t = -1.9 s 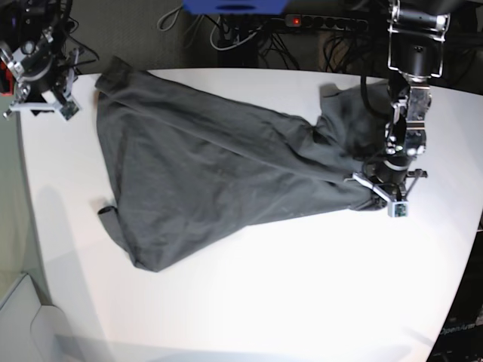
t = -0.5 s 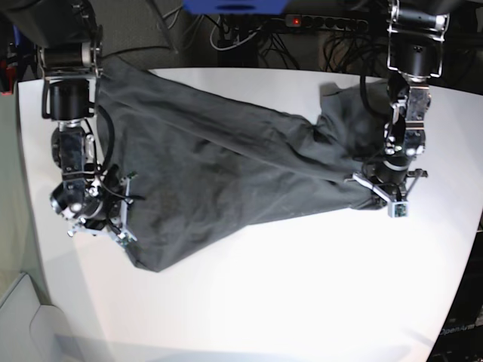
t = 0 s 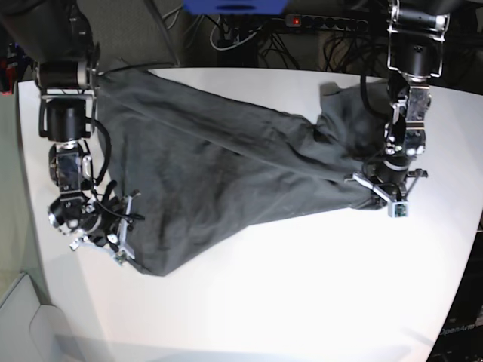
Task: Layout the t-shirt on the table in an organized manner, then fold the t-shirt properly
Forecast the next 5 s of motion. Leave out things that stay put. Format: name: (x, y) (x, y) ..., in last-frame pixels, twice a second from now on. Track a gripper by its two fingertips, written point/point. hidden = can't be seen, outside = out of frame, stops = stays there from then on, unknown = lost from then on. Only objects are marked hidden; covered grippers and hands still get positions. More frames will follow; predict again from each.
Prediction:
dark grey t-shirt: (217, 164) (214, 167) (218, 185) (219, 182) (220, 180) (219, 180) (203, 175) (194, 172) stops
robot's left gripper: (375, 200)/(375, 200) (376, 199)/(375, 199) (379, 198)/(379, 198) (377, 192)/(377, 192) (396, 205)/(395, 205) (396, 210)/(395, 210) (399, 216)/(399, 216) (290, 244)/(286, 243) (280, 241)/(260, 238) (265, 228)/(246, 222) (261, 220)/(238, 210)
robot's right gripper: (132, 224)/(123, 230) (99, 280)/(98, 280) (96, 326)/(94, 326) (116, 300)/(98, 305) (147, 227)/(145, 228) (134, 178)/(133, 178) (104, 159)/(103, 159) (106, 161)/(104, 161) (105, 162)/(104, 163) (105, 162)/(104, 163) (105, 166)/(104, 167)

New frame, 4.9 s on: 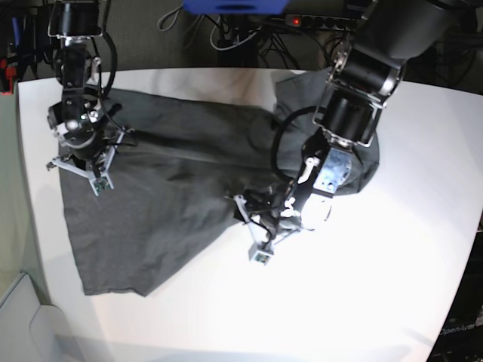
dark grey t-shirt: (194, 172) (194, 172) (194, 172) (199, 185) (194, 174) (190, 165) stops
robot's left gripper: (259, 219)/(240, 211) (268, 216)/(241, 204) (253, 205)/(251, 204) (235, 251)/(233, 250) (172, 166)/(170, 164) (196, 154)/(195, 152) (202, 108)/(202, 106) (205, 112)/(204, 110) (209, 119)/(208, 116) stops
robot's right gripper: (105, 166)/(104, 167) (112, 166)/(111, 167) (115, 169)/(114, 169) (121, 168)/(119, 169) (121, 168)/(119, 169) (123, 168)/(122, 169) (123, 172)/(122, 172) (138, 187)/(121, 202) (180, 184)/(167, 204) (184, 165)/(178, 187) (188, 163)/(184, 185)

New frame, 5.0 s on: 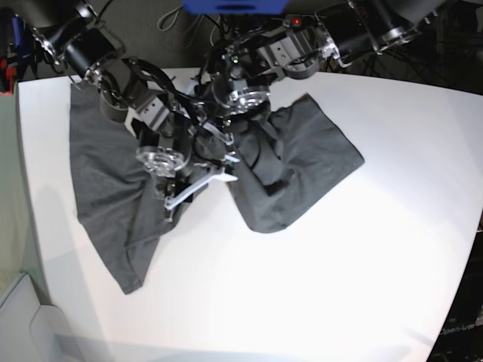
dark grey t-shirt: (189, 161) (189, 161) (195, 167) (198, 170) stops
robot's left gripper: (208, 118)/(208, 115) (209, 121)/(207, 112) (223, 146)/(211, 109) (241, 180)/(217, 145) (274, 187)/(243, 156) (282, 181)/(252, 150) (283, 180)/(252, 149) (288, 181)/(257, 152) (273, 176)/(245, 145) (264, 175)/(237, 142) (267, 182)/(241, 148)
robot's right gripper: (188, 163)/(184, 185) (191, 159)/(189, 180) (196, 164)/(193, 186) (191, 185)/(187, 207) (211, 184)/(207, 207) (213, 184)/(209, 206) (215, 183)/(211, 205) (226, 181)/(222, 203) (219, 177)/(216, 200) (226, 187)/(223, 210) (226, 202)/(223, 226)

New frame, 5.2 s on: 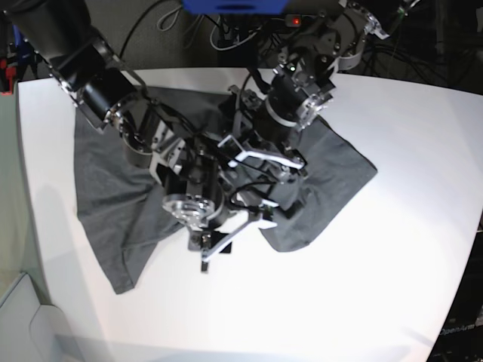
robot's left gripper: (261, 177)/(235, 143) (278, 171)/(252, 136) (327, 163)/(313, 150) (368, 165)/(353, 154) (388, 178)/(373, 167) (387, 176)/(372, 166) (387, 177)/(372, 166) (386, 177)/(371, 166) (384, 193)/(368, 185) (400, 198)/(383, 191) (400, 198)/(382, 191)
robot's right gripper: (226, 213)/(223, 237) (209, 228)/(204, 251) (208, 204)/(203, 226) (216, 182)/(211, 206) (218, 160)/(213, 185) (218, 162)/(214, 187) (236, 156)/(232, 182) (228, 169)/(225, 193) (216, 181)/(216, 183) (217, 197)/(217, 199) (216, 235)/(216, 238)

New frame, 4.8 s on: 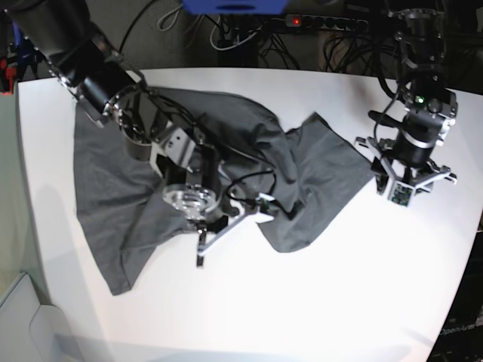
dark grey t-shirt: (199, 173) (199, 179) (200, 185) (204, 193) (210, 199) (213, 201) (214, 201) (213, 202) (227, 194) (238, 185) (237, 182)
robot's left gripper: (400, 198)/(383, 191) (398, 193)/(381, 186) (397, 176)/(381, 169) (397, 170)/(380, 164) (400, 165)/(384, 159) (407, 167)/(391, 161) (396, 208)/(378, 204) (325, 203)/(325, 203) (370, 170)/(369, 170) (411, 137)/(410, 137) (414, 180)/(414, 180)
robot's right gripper: (217, 219)/(216, 221) (218, 265)/(217, 268) (241, 293)/(240, 295) (257, 348)/(256, 350) outside (275, 359)/outside (203, 301)/(181, 321) (127, 266)/(126, 267) (127, 239)/(126, 240) (133, 201)/(132, 202) (99, 200)/(98, 201)

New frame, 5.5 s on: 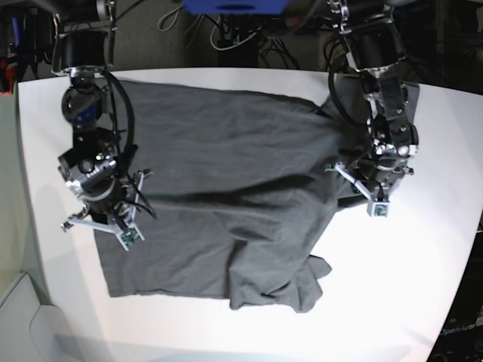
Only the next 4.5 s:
dark grey t-shirt: (236, 181) (246, 177) (252, 173) (252, 173) (252, 173) (252, 173) (254, 176) (264, 186) (272, 194) (274, 195)
robot's left gripper: (357, 190)/(356, 190) (412, 163)/(412, 163) (440, 165)/(440, 165) (390, 237)/(385, 237) (360, 257)/(335, 265) (349, 251)/(328, 260) (353, 256)/(353, 256) (391, 315)/(390, 315) (389, 360)/(388, 360) outside
robot's right gripper: (123, 220)/(122, 221) (133, 181)/(132, 182) (124, 181)/(123, 182) (130, 188)/(129, 189) (128, 186)/(127, 187) (125, 187)/(124, 188) (125, 187)/(124, 188) (125, 187)/(124, 188) (126, 186)/(125, 187) (127, 183)/(125, 184)

